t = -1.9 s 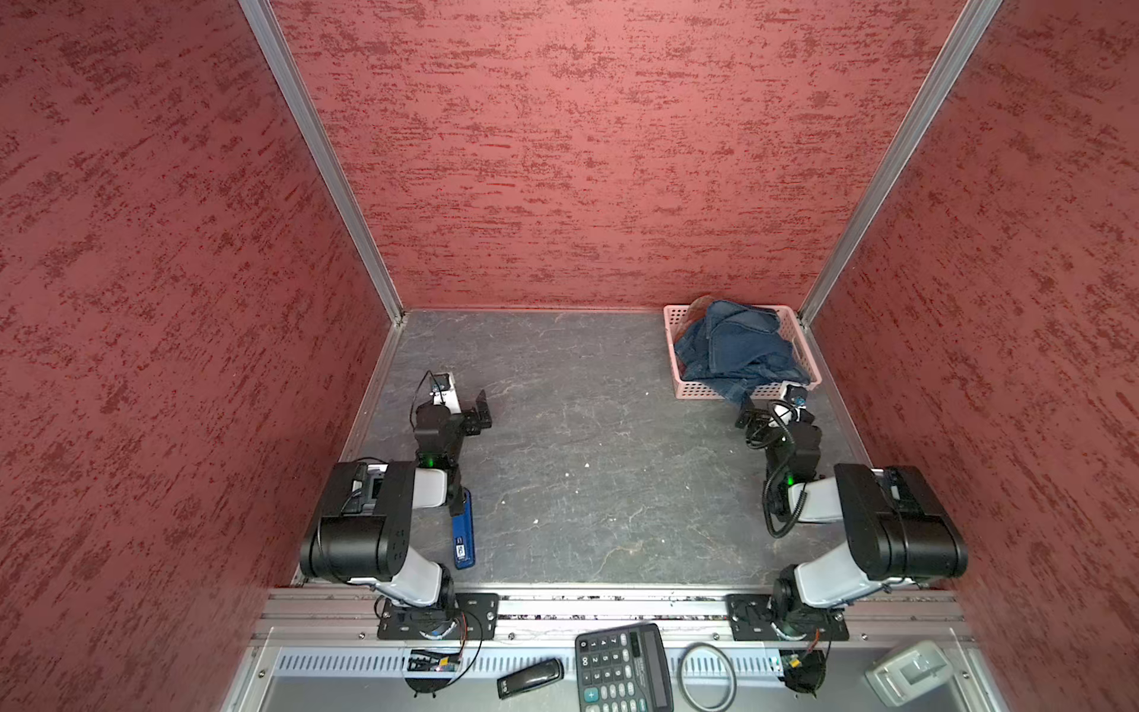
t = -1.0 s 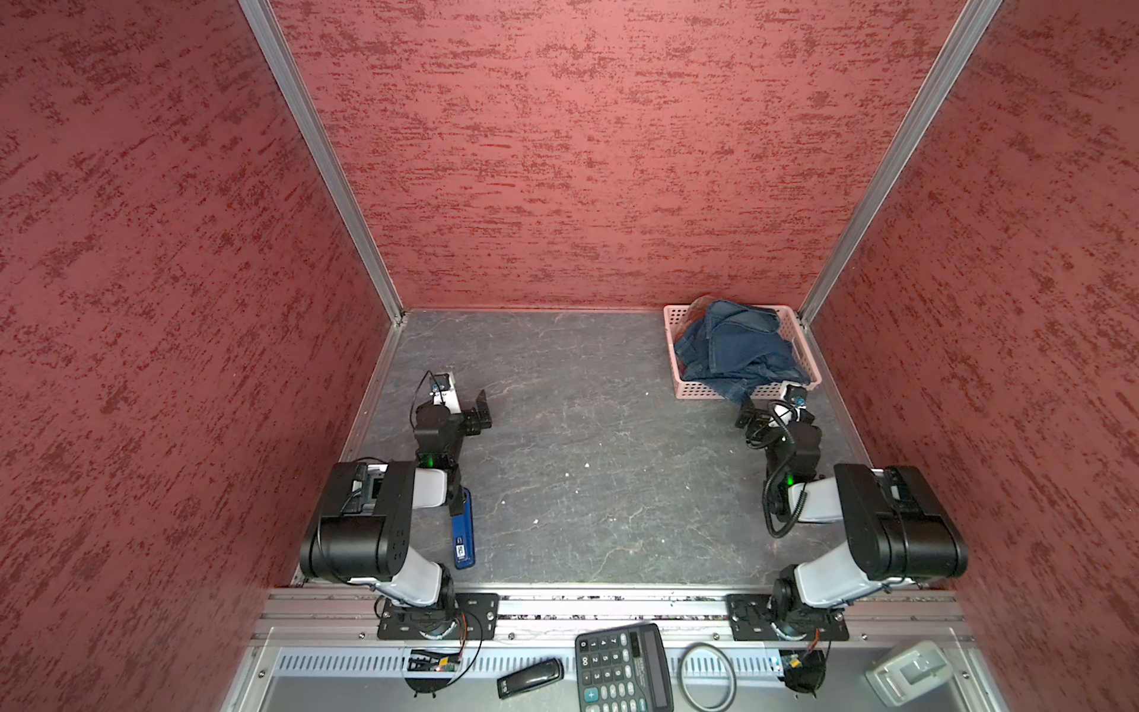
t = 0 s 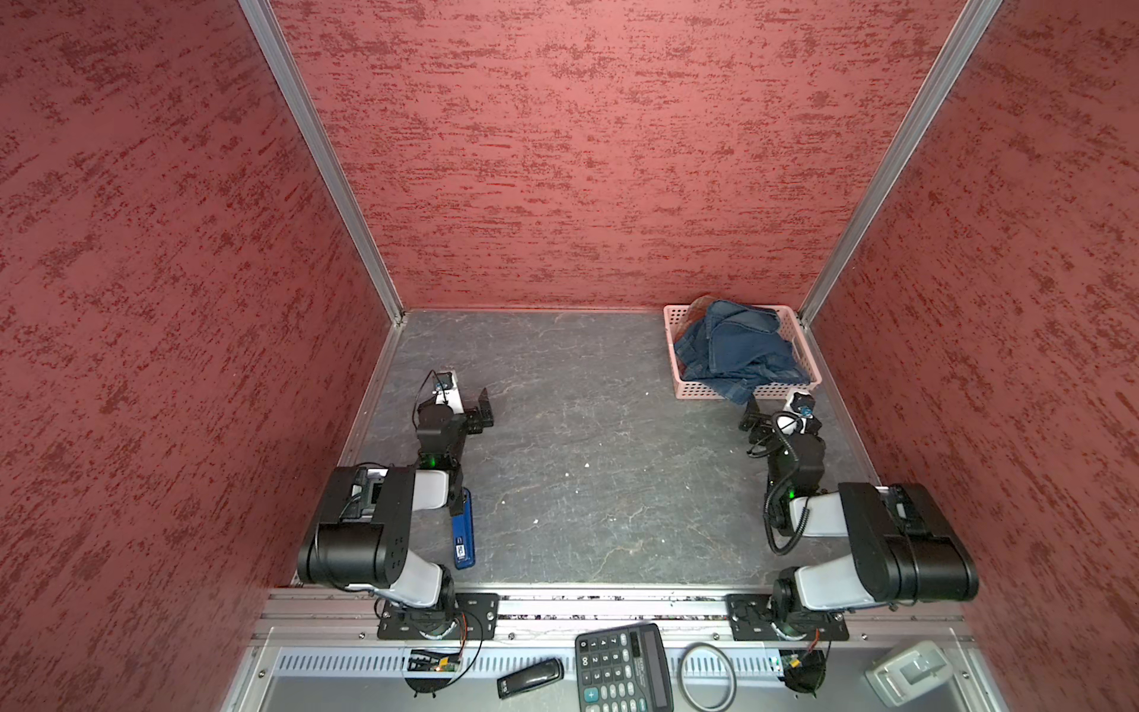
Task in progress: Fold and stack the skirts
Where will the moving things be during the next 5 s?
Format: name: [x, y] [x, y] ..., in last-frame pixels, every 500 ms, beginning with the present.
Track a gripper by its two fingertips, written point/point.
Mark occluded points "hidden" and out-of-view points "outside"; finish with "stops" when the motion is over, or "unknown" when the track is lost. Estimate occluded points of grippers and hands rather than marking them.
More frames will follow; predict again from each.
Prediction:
button-front denim skirt: [735, 349] [735, 349] [735, 349] [735, 349] [734, 349] [730, 341] [735, 300] [755, 294] [739, 278] [682, 302] [647, 337]
pink plastic basket: [740, 351] [740, 351] [740, 351] [740, 351] [740, 351] [740, 351] [742, 351] [750, 350] [761, 349] stops
robot's left gripper: [443, 394]/[485, 391] [422, 368]/[465, 354] [468, 373]/[508, 363] [515, 396]/[555, 395] [520, 397]/[559, 397] [586, 398]/[621, 392] [651, 393]/[674, 384] [682, 382]/[697, 374] [667, 377]/[687, 365] [536, 327]/[556, 308] [474, 362]/[497, 340]
robot's right gripper: [753, 395]/[798, 405] [783, 376]/[828, 396] [749, 340]/[790, 354] [713, 328]/[746, 335] [719, 322]/[721, 322] [750, 272]/[752, 272] [807, 173]/[810, 173] [810, 165]/[812, 165] [793, 164]/[795, 164] [656, 188]/[658, 188] [630, 322]/[643, 320]

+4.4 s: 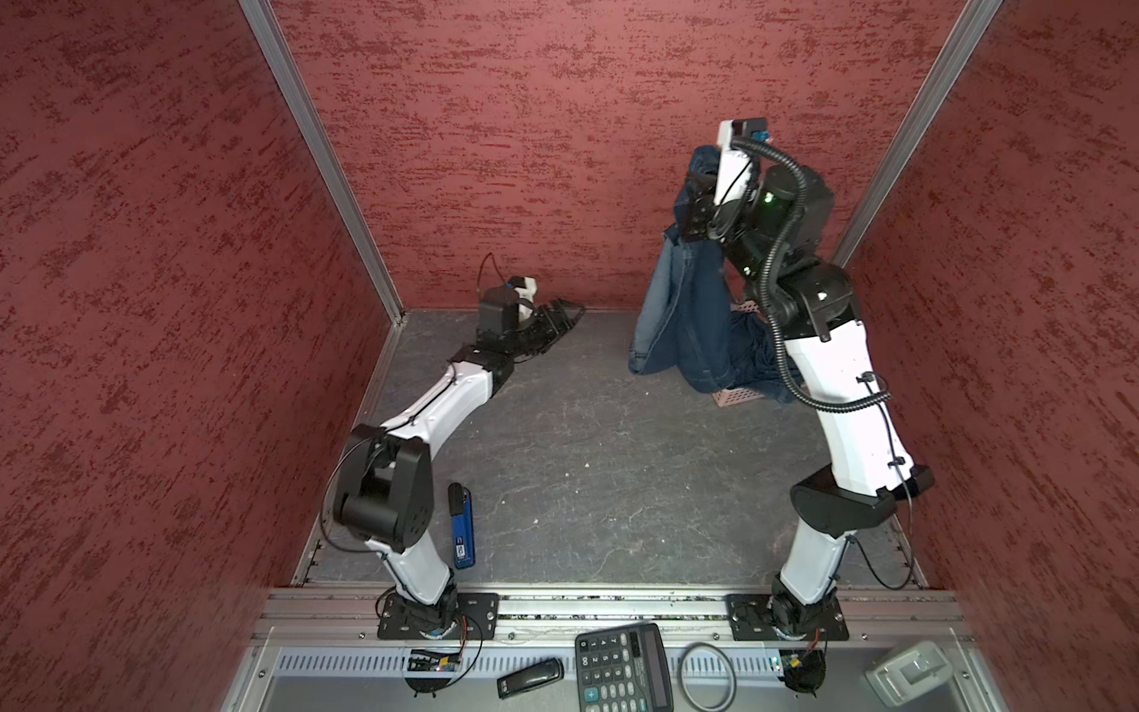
button-front denim skirt: [689, 295] [654, 330] [619, 365] [591, 393] [590, 389] [587, 385] [574, 375] [551, 365] [539, 361] [558, 343] [580, 329]
robot's left gripper: [565, 326]/[584, 309] [474, 352]/[496, 330] [496, 398]/[525, 380] [533, 452]/[564, 442] [556, 453]/[557, 453] [523, 424]/[525, 423] [539, 320]/[541, 319] [546, 290]/[549, 290] [543, 294]/[545, 294] [505, 272]/[507, 271] [489, 248]/[491, 248]
robot's right gripper: [689, 177]/[691, 176] [627, 274]/[630, 273] [635, 375]/[668, 371] [655, 387]/[686, 388] [660, 395]/[690, 395] [649, 401]/[678, 400] [631, 375]/[659, 367] [614, 396]/[642, 373] [599, 403]/[616, 390] [631, 308]/[633, 308] [646, 277]/[648, 277]

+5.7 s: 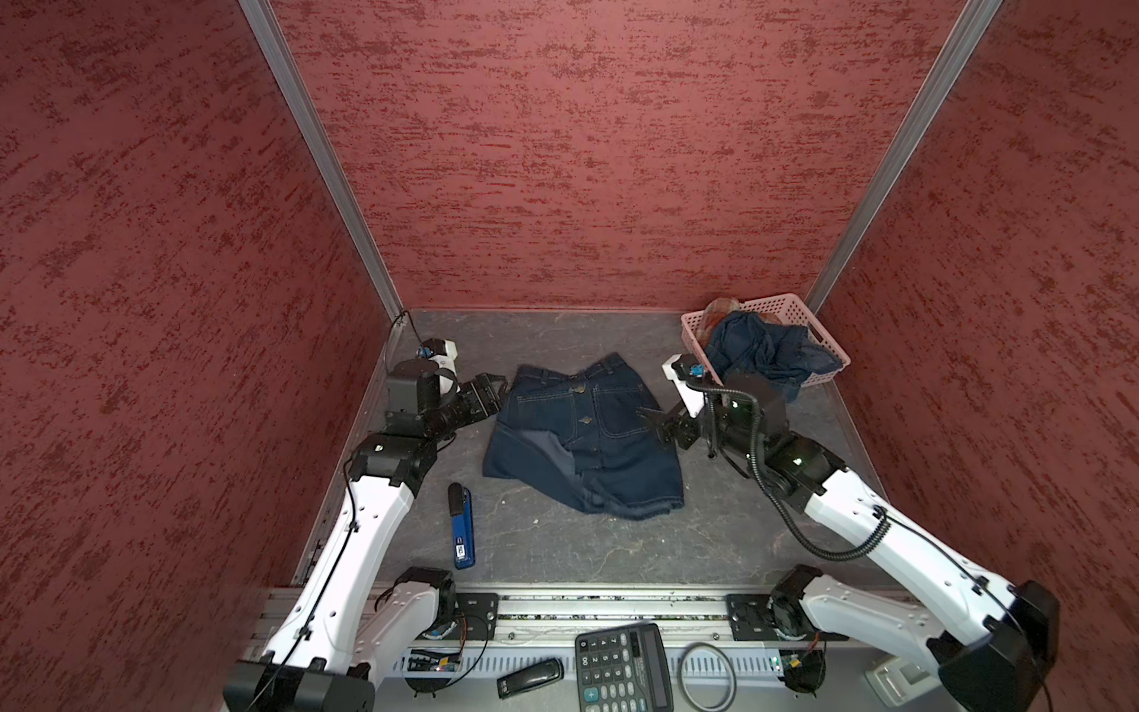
button-front denim skirt: [586, 440] [587, 441] [587, 441] [587, 441] [585, 423] [583, 400] [585, 359] [594, 374] [596, 413] [595, 423] [594, 427]
robot's left gripper: [475, 391]/[505, 380] [484, 368]/[514, 357] [503, 371]/[533, 362] [510, 371]/[537, 363] [518, 379]/[534, 373] [529, 345]/[530, 344] [517, 284]/[518, 284] [513, 290]/[514, 290] [507, 331]/[527, 325] [498, 313]/[530, 305] [514, 399]/[549, 397]
robot's right gripper: [637, 411]/[669, 380] [628, 365]/[657, 360] [633, 365]/[659, 367] [617, 350]/[639, 351] [608, 357]/[618, 357] [613, 336]/[614, 336] [646, 263]/[647, 263] [675, 266]/[677, 265] [627, 304]/[641, 303] [642, 311]/[672, 311] [675, 427]/[704, 434]

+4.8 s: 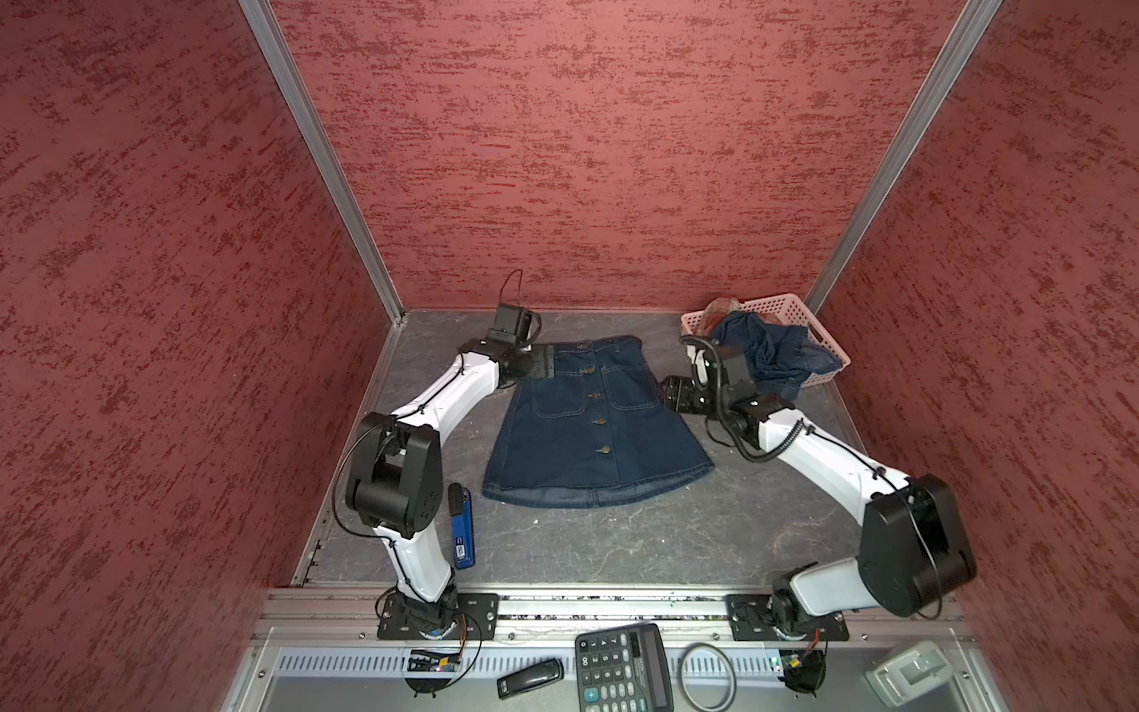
button-front denim skirt: [594, 427] [594, 427] [593, 427] [595, 419] [598, 404] [593, 399] [586, 401] [579, 403] [584, 404] [596, 405] [603, 406]
robot's left gripper: [516, 367]/[551, 364] [511, 413]/[545, 409] [508, 418]/[541, 411] [518, 409]/[546, 400] [539, 390]/[565, 380] [519, 408]/[540, 397] [536, 429]/[537, 429] [546, 431]/[546, 431] [564, 430]/[564, 430] [583, 432]/[589, 428] [546, 440]/[558, 430]
robot's right gripper: [658, 388]/[688, 391] [687, 457]/[716, 467] [690, 452]/[713, 464] [701, 435]/[702, 435] [695, 371]/[696, 371] [623, 373]/[624, 373] [598, 384]/[599, 383] [558, 418]/[559, 418] [564, 410]/[564, 410] [604, 388]/[605, 388] [586, 417]/[586, 417]

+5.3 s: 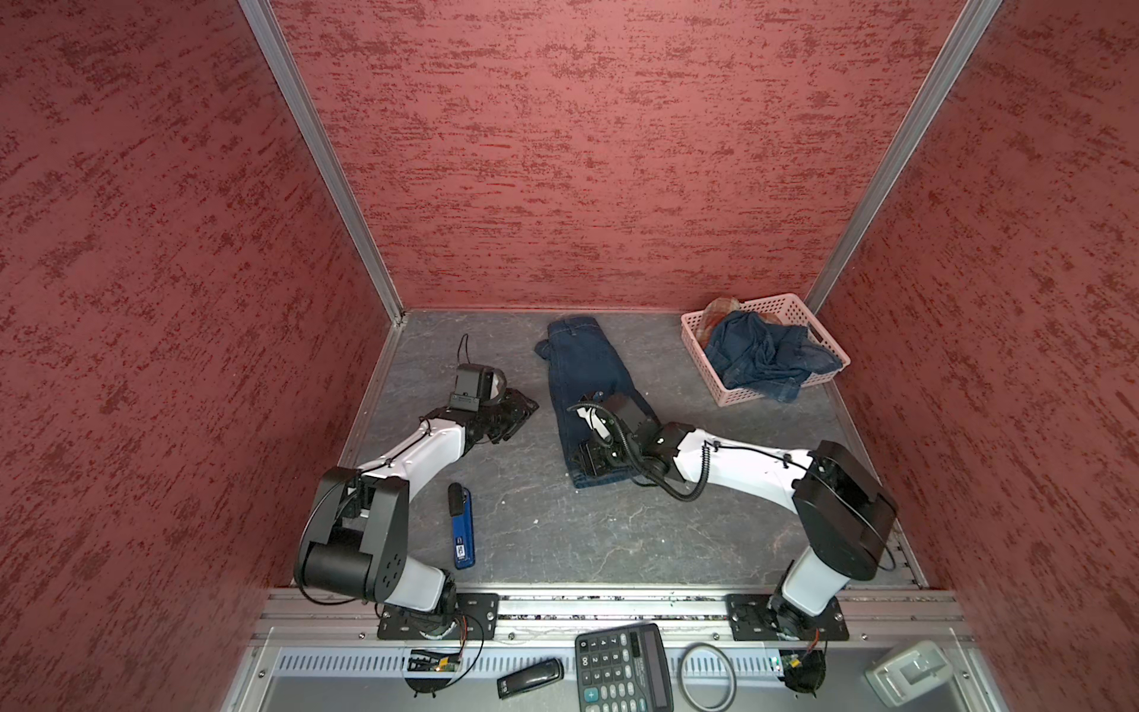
robot's left gripper: [526, 419]/[538, 406] [558, 435]/[573, 426] [615, 455]/[631, 451] [571, 418]/[589, 409] [590, 465]/[609, 461] [604, 441]/[633, 434] [519, 398]/[539, 381] [526, 386]/[538, 367] [538, 375]/[541, 368] [539, 372]/[539, 371] [535, 362]/[536, 361]
robot's right gripper: [571, 456]/[592, 447] [605, 377]/[632, 378] [645, 341]/[673, 346] [645, 347]/[674, 350] [624, 339]/[652, 342] [654, 319]/[686, 323] [603, 393]/[635, 386] [603, 423]/[634, 414] [609, 443]/[640, 434] [612, 470]/[637, 457] [626, 487]/[646, 475]

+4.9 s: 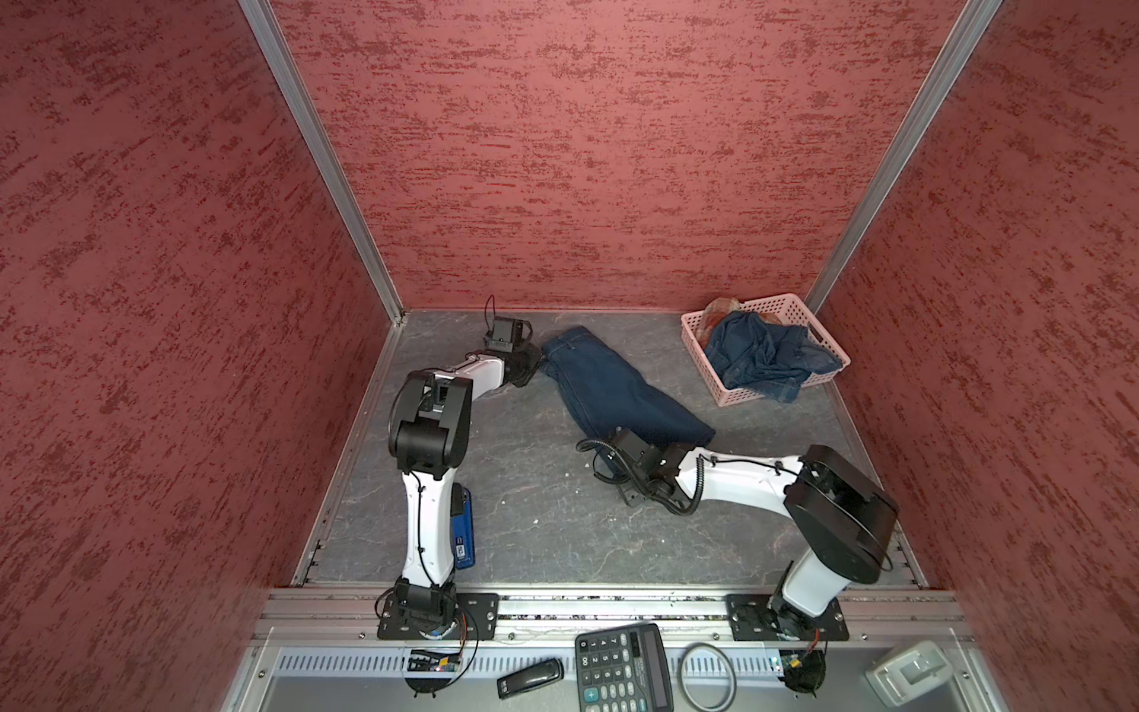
button-front denim skirt: [625, 409] [623, 407] [614, 408] [602, 419] [603, 421] [599, 407] stops
robot's left gripper: [536, 362]/[537, 361] [528, 364]/[529, 364] [511, 381]/[512, 380] [502, 404]/[502, 403] [505, 411]/[506, 410] [478, 421]/[494, 399] [488, 418]/[502, 399] [499, 416]/[505, 409] [502, 411]/[503, 411] [501, 400]/[502, 399] [497, 396]/[498, 395]
robot's right gripper: [624, 487]/[645, 474] [642, 481]/[644, 480] [641, 482]/[661, 470] [657, 431]/[690, 433] [664, 437]/[680, 443] [657, 377]/[676, 383] [668, 382]/[693, 388] [674, 435]/[689, 440] [677, 430]/[680, 431] [679, 411]/[680, 411] [692, 403]/[693, 403]

